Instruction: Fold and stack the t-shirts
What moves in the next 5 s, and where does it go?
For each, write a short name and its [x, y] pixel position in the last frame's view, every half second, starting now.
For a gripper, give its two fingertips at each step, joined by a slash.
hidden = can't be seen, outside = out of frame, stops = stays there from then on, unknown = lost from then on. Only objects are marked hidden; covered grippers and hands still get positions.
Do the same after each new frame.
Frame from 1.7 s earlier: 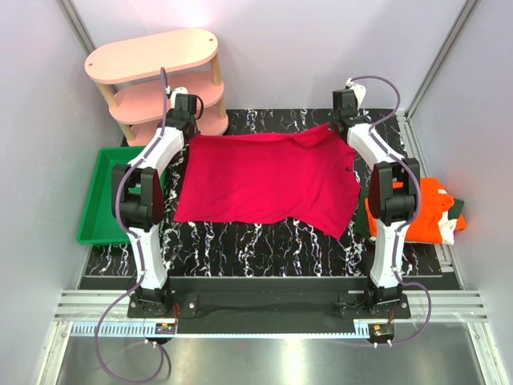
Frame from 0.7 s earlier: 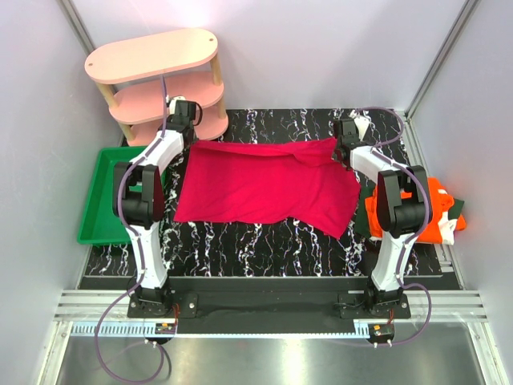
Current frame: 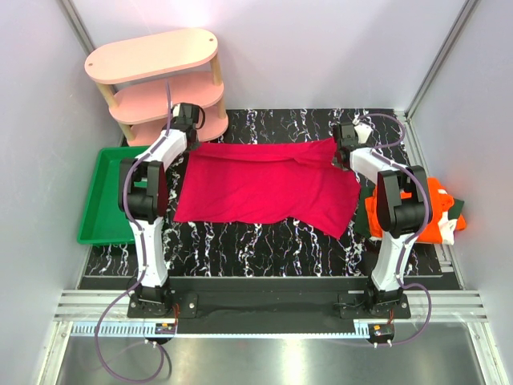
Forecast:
red t-shirt: [270, 184] [270, 184] [270, 185] [270, 185] [270, 186] [270, 186] [270, 186] [273, 184] [277, 178] stops
robot's left gripper: [187, 149]/[187, 149] [186, 150]/[186, 150] [179, 151]/[179, 151] [180, 151]/[180, 151] [177, 154]/[186, 150] [178, 155]/[195, 149] [193, 152]/[208, 147] [196, 151]/[211, 146] [196, 152]/[211, 147] [202, 172]/[219, 169] [197, 181]/[216, 178]
robot's right gripper: [344, 165]/[344, 165] [347, 155]/[347, 155] [349, 156]/[349, 156] [349, 172]/[349, 172] [348, 179]/[348, 180] [340, 137]/[353, 144] [332, 158]/[332, 158] [332, 153]/[332, 153] [339, 145]/[339, 146] [332, 135]/[341, 141] [321, 130]/[333, 135]

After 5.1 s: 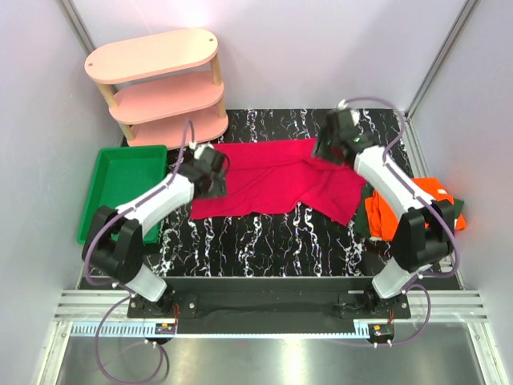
robot's left gripper: [199, 195]/[219, 193] [182, 200]/[210, 196] [157, 197]/[183, 194] [157, 189]/[182, 187] [155, 185]/[181, 182] [155, 185]/[181, 182] [156, 184]/[182, 182] [164, 164]/[190, 170] [171, 203]/[194, 207] [178, 204]/[198, 208] [183, 209]/[202, 212]
robot's right gripper: [314, 154]/[327, 158] [321, 179]/[336, 181] [328, 180]/[345, 181] [327, 186]/[343, 187] [320, 181]/[335, 182] [308, 174]/[323, 175] [313, 183]/[328, 185] [313, 204]/[326, 204] [314, 220]/[326, 221] [326, 222]/[335, 224] [321, 210]/[331, 213]

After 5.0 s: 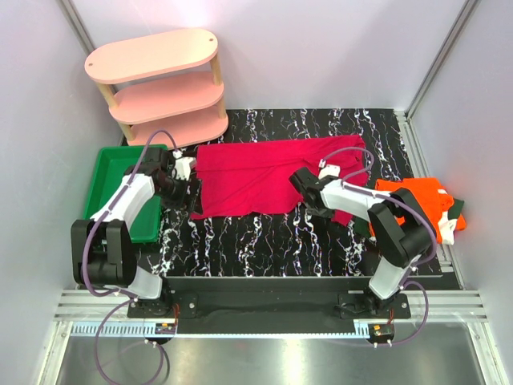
red t-shirt: [279, 176] [279, 176] [276, 173] [276, 171] [277, 168] stops
robot's left gripper: [183, 209]/[202, 212] [183, 209]/[202, 212] [183, 209]/[202, 213] [182, 210]/[202, 213] [182, 212]/[202, 215] [186, 210]/[204, 214] [207, 207]/[224, 214] [213, 208]/[228, 213] [215, 212]/[226, 217] [219, 212]/[221, 212] [212, 212]/[212, 212]
robot's right gripper: [321, 210]/[331, 212] [329, 207]/[329, 207] [328, 181]/[328, 181] [342, 170]/[342, 170] [338, 157]/[344, 159] [333, 154]/[343, 157] [317, 183]/[327, 185] stops

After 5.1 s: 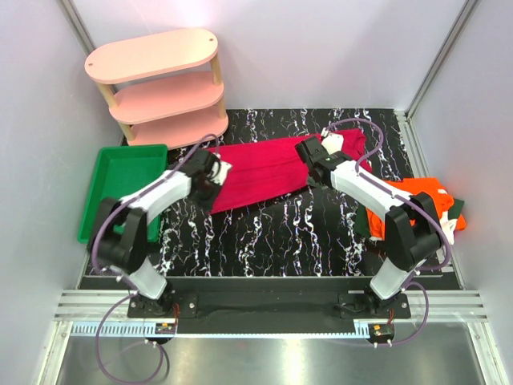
red t-shirt: [277, 167] [269, 173] [263, 177] [262, 179] [263, 177] stops
robot's left gripper: [210, 210]/[210, 210] [190, 210]/[190, 210] [178, 213]/[178, 213] [181, 210]/[181, 210] stops
robot's right gripper: [318, 180]/[328, 183] [322, 190]/[332, 192] [317, 192]/[325, 194] [310, 197]/[316, 198] [303, 175]/[309, 175] [301, 170]/[308, 170] [302, 169]/[309, 170] [329, 154]/[336, 156] [332, 169]/[338, 171] [333, 171]/[339, 174] [335, 174]/[340, 177]

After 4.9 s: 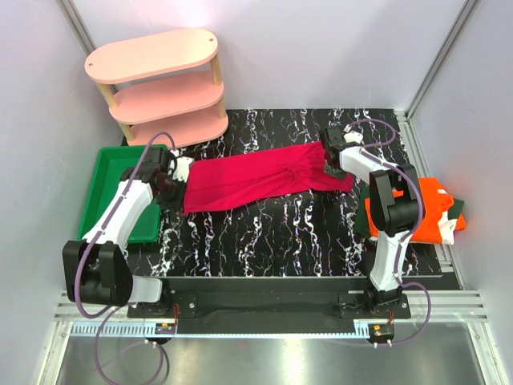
red t-shirt: [266, 176] [266, 177] [266, 177] [267, 176] [267, 176] [267, 179] [267, 185] [270, 191] [271, 194] [271, 193] [273, 189]
robot's right gripper: [335, 174]/[341, 176] [333, 176]/[338, 178] [334, 176]/[334, 176] [337, 163]/[337, 163] [343, 165]/[343, 165] [353, 170]/[353, 170] [348, 192]/[348, 192] [361, 211]/[361, 211] [360, 204]/[360, 204] [351, 180]/[351, 180] [353, 159]/[353, 159]

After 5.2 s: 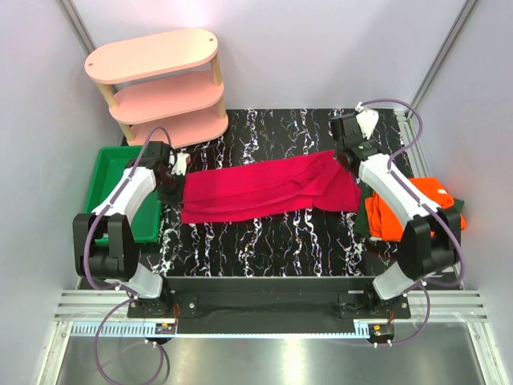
robot's left gripper: [183, 207]/[183, 207] [181, 201]/[181, 201] [181, 201]/[181, 201] [179, 204]/[179, 204] [178, 200]/[180, 200] [177, 186]/[189, 186] [201, 199]/[207, 200] [201, 203]/[207, 204] [201, 203]/[207, 204] [198, 193]/[207, 194] [198, 175]/[204, 176]
robot's right gripper: [349, 154]/[349, 154] [345, 144]/[345, 144] [344, 142]/[344, 142] [344, 144]/[344, 144] [344, 144]/[344, 144] [337, 139]/[337, 139] [316, 179]/[316, 179] [310, 178]/[310, 178] [303, 156]/[303, 156] [308, 138]/[317, 140] [314, 182]/[314, 182]

